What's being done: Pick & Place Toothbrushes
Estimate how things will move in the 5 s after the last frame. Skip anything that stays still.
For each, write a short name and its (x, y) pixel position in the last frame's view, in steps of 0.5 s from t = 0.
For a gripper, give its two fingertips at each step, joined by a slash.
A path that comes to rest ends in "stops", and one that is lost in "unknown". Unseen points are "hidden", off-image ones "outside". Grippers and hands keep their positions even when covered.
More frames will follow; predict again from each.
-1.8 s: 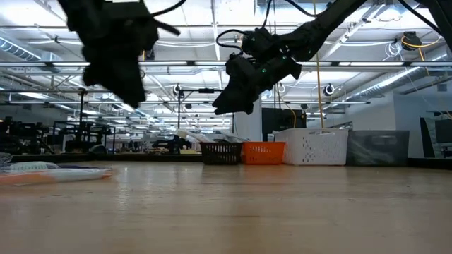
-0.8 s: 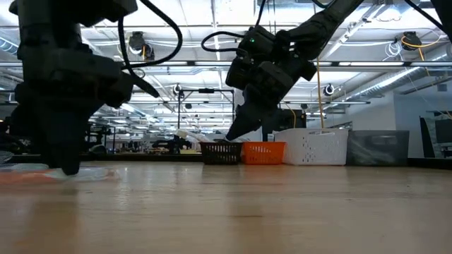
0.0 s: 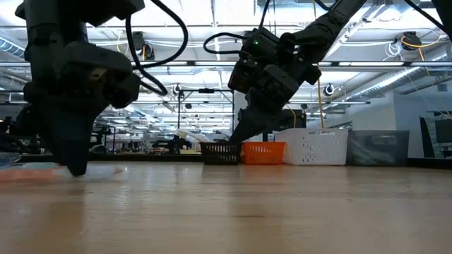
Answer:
orange toothbrush in clear wrapper: (48, 174) (88, 126) (122, 105) (150, 100) (163, 101) (173, 104) (196, 108) (229, 115) (241, 120) (239, 124) (236, 125)
robot's left gripper: (77, 177)/(78, 177) (143, 108)/(144, 108) (174, 81)/(174, 81) (188, 73)/(189, 72) (189, 71)/(192, 70) (183, 61)/(186, 59) (175, 58)/(178, 56) stops
robot's right gripper: (234, 133)/(231, 141) (227, 124)/(223, 133) (201, 67)/(195, 82) (193, 47)/(188, 63) (188, 58)/(188, 60) (193, 64)/(192, 66) (229, 74)/(230, 75) (250, 89)/(250, 90) (248, 86)/(248, 87) (240, 101)/(240, 101) (235, 102)/(236, 103)

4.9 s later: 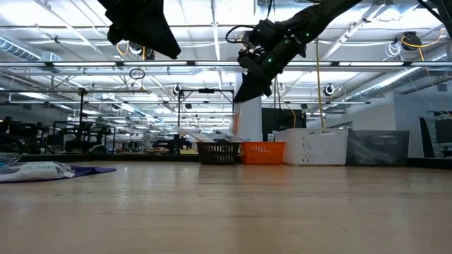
orange toothbrush in clear wrapper: (236, 126) (234, 124) (242, 125) (249, 126) (249, 126) (252, 134) (254, 140) stops
robot's right gripper: (237, 103)/(238, 104) (232, 99)/(234, 101) (226, 95)/(231, 98) (234, 89)/(239, 92) (268, 114)/(270, 117) (253, 112)/(258, 113) (250, 109)/(254, 110) (259, 132)/(264, 135) (255, 135)/(261, 139) stops

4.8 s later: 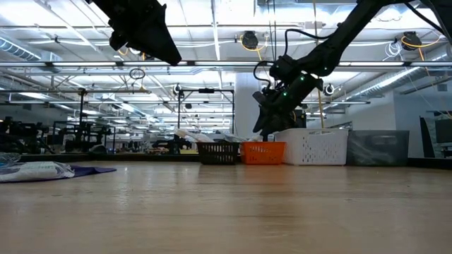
orange toothbrush in clear wrapper: (254, 141) (254, 141) (254, 140) (254, 140) (256, 140) (258, 139) (259, 127) (225, 111) (222, 124) (221, 137) (220, 140)
robot's left gripper: (177, 64)/(180, 62) (177, 64)/(180, 62) (177, 64)/(180, 62) (177, 64)/(180, 62) (177, 64)/(180, 62) (177, 64)/(180, 62) (177, 64)/(180, 62) (177, 64)/(180, 62) (176, 65)/(179, 64) (177, 65)/(179, 63) (169, 71)/(171, 69)
robot's right gripper: (255, 133)/(261, 137) (251, 128)/(257, 133) (258, 135)/(269, 138) (252, 137)/(263, 140) (250, 143)/(259, 146) (254, 144)/(255, 145) (253, 131)/(253, 132) (223, 112)/(224, 112) (215, 124)/(216, 124) (218, 127)/(223, 130) (209, 118)/(215, 124)

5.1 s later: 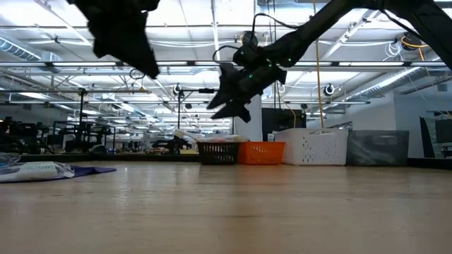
blue toothbrush in clear wrapper: (6, 159) (6, 159) (6, 159) (6, 159) (6, 159) (7, 159) (7, 158) (42, 136) (101, 100) (170, 66) (221, 49)
robot's left gripper: (159, 76)/(161, 74) (65, 93)/(67, 89) outside outside outside outside outside outside (94, 86)/(94, 86) (191, 32)/(191, 32) (242, 10)/(242, 10)
robot's right gripper: (209, 111)/(213, 119) (223, 91)/(224, 103) (249, 106)/(247, 117) (267, 110)/(265, 121) (284, 100)/(280, 113) (286, 103)/(282, 116) (288, 98)/(283, 111) (284, 92)/(279, 106) (279, 85)/(274, 99) (255, 55)/(252, 68) (249, 40)/(246, 53)

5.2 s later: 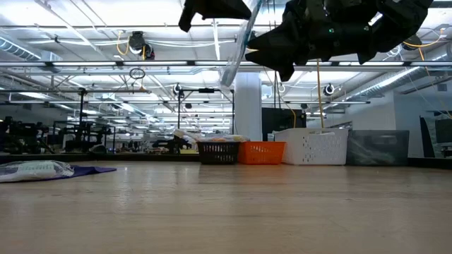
blue toothbrush in clear wrapper: (241, 42) (240, 48) (251, 54) (254, 69) (260, 93) (267, 111) (261, 125) (261, 138) (262, 150) stops
robot's left gripper: (250, 15)/(250, 15) (248, 20)/(248, 20) (255, 26)/(255, 26) (240, 34)/(245, 32) (220, 50)/(227, 47) (217, 52)/(224, 49) (217, 52)/(224, 49) (217, 52)/(224, 49) (217, 52)/(224, 49) (181, 83)/(186, 80) (68, 119)/(69, 118)
robot's right gripper: (247, 44)/(246, 56) (247, 39)/(245, 51) (245, 48)/(245, 50) (246, 59)/(246, 60) (256, 90)/(257, 90) (260, 107)/(260, 107) (257, 123)/(258, 123) (261, 126)/(262, 127) (260, 126)/(264, 127) (246, 114)/(249, 119) (239, 96)/(238, 105)

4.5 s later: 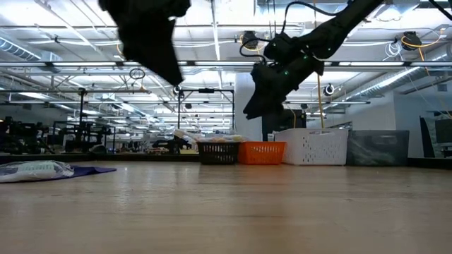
green toothbrush in clear wrapper: (32, 171) (32, 171) (32, 171) (32, 171) (27, 170) (31, 151) (92, 95) (146, 62) (164, 53) (176, 56) (187, 59)
robot's left gripper: (181, 83)/(186, 80) (68, 119)/(69, 118) (24, 140)/(21, 138) (9, 159)/(6, 157) outside outside (138, 79)/(138, 79) (173, 42)/(173, 42) (192, 28)/(192, 28) (194, 29)/(194, 29) (200, 29)/(200, 29)
robot's right gripper: (246, 114)/(249, 119) (239, 96)/(238, 105) (270, 111)/(266, 121) (277, 115)/(271, 127) (276, 115)/(270, 127) (271, 118)/(266, 128) (238, 71)/(231, 84) (209, 16)/(203, 29) (202, 2)/(198, 14) (201, 3)/(197, 15) (198, 5)/(196, 15)

